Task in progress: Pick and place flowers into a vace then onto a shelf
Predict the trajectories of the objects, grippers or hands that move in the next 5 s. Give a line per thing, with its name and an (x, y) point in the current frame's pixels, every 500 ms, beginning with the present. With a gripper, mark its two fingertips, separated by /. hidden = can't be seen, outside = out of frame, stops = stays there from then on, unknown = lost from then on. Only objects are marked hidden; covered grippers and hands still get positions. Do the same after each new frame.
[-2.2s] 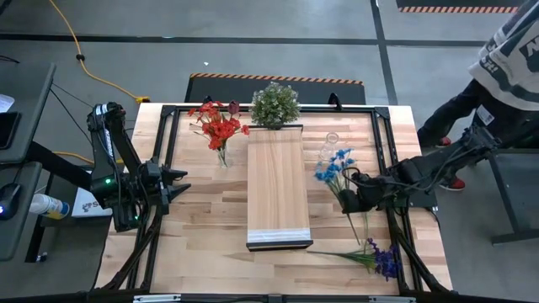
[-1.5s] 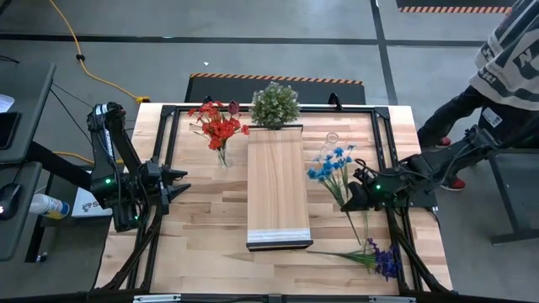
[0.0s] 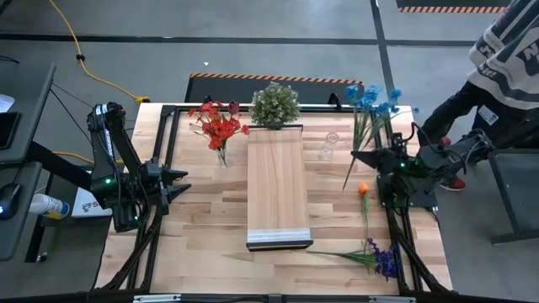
blue flower bunch: (369, 123) (386, 110) (402, 99) (417, 91) (430, 82) (427, 82) (419, 79) (396, 79) (374, 86) (361, 93) (352, 99)
robot's right gripper: (351, 153)/(351, 153) (357, 137)/(357, 137) (366, 126)/(366, 126) (374, 117)/(374, 117) (387, 105)/(387, 105) (383, 106)/(383, 106) (376, 99)/(376, 99) (362, 96)/(362, 96) (348, 107)/(348, 107) (342, 114)/(342, 114) (337, 118)/(337, 118)

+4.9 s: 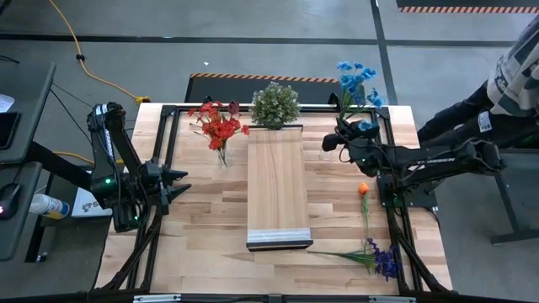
blue flower bunch: (354, 98) (347, 103) (346, 104) (345, 105) (340, 111) (334, 117) stops
robot's right gripper: (337, 118)/(337, 118) (333, 121)/(333, 121) (333, 124)/(334, 124) (332, 125)/(333, 125) (329, 128)/(332, 128) (327, 134)/(332, 132) (327, 139)/(332, 136) (332, 142)/(337, 138) (336, 150)/(340, 147) (340, 174)/(344, 170) (349, 192)/(352, 189)

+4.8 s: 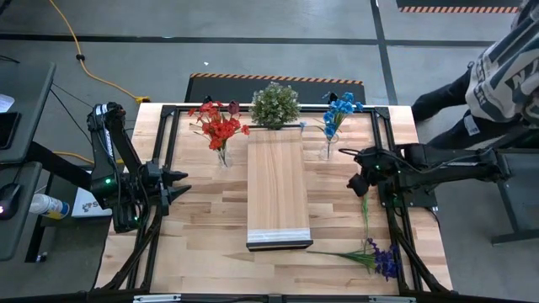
robot's right gripper: (347, 186)/(350, 183) (353, 203)/(356, 200) (360, 215)/(364, 212) (366, 219)/(370, 216) (369, 219)/(374, 215) (368, 219)/(373, 215) (365, 216)/(370, 212) (362, 212)/(368, 208) (363, 214)/(369, 211) (363, 215)/(366, 214) (363, 215)/(363, 215)

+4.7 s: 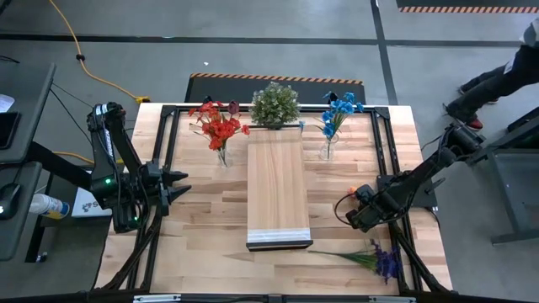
orange tulip: (362, 217) (359, 216) (355, 215) (351, 194) (346, 173) (350, 148) (369, 118) (387, 88) (387, 91) (386, 94) (384, 100)
robot's right gripper: (364, 215)/(364, 215) (360, 214)/(360, 214) (355, 212)/(355, 212) (344, 199)/(344, 199) (338, 172)/(338, 172) (344, 145)/(344, 145) (364, 118)/(364, 118) (384, 86)/(384, 86) (384, 85)/(384, 85) (384, 93)/(384, 93) (383, 96)/(383, 96)

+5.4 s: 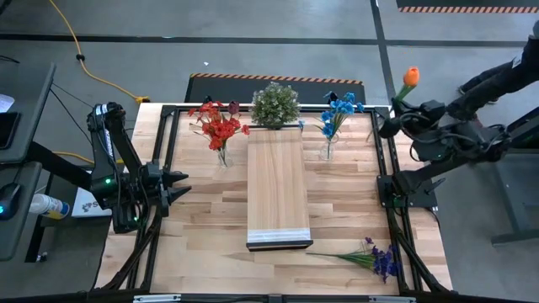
orange tulip: (396, 99) (391, 111) (388, 114) (386, 111) (384, 102) (378, 100) (369, 105) (361, 110) (357, 111) (354, 113) (348, 117)
robot's right gripper: (393, 98)/(393, 98) (389, 111)/(389, 111) (388, 111)/(388, 111) (390, 107)/(390, 107) (383, 96)/(383, 96) (377, 97)/(377, 97) (369, 101)/(369, 101) (362, 104)/(362, 104) (358, 107)/(359, 107) (352, 110)/(354, 109) (348, 112)/(352, 111)

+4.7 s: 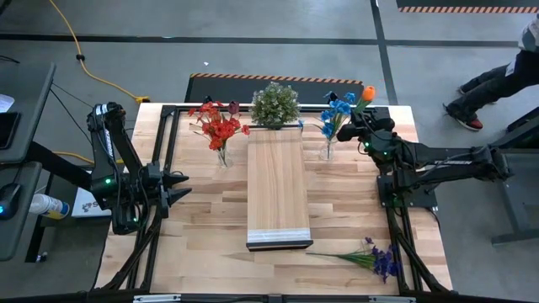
orange tulip: (352, 114) (345, 120) stops
robot's left gripper: (189, 179)/(192, 190) (189, 179)/(192, 190) (189, 179)/(192, 190) (189, 179)/(192, 190) (189, 179)/(192, 190) (189, 180)/(192, 191) (191, 186)/(193, 195) (193, 196)/(193, 205) (197, 217)/(196, 228) (201, 232)/(198, 243) (208, 231)/(207, 240)
robot's right gripper: (351, 110)/(354, 110) (348, 112)/(353, 111) (345, 114)/(350, 113) (349, 114)/(354, 112) (347, 129)/(349, 125) (347, 162)/(345, 157) (349, 172)/(347, 167) (350, 170)/(348, 165) (352, 167)/(349, 163) (360, 180)/(355, 175) (385, 202)/(379, 198)

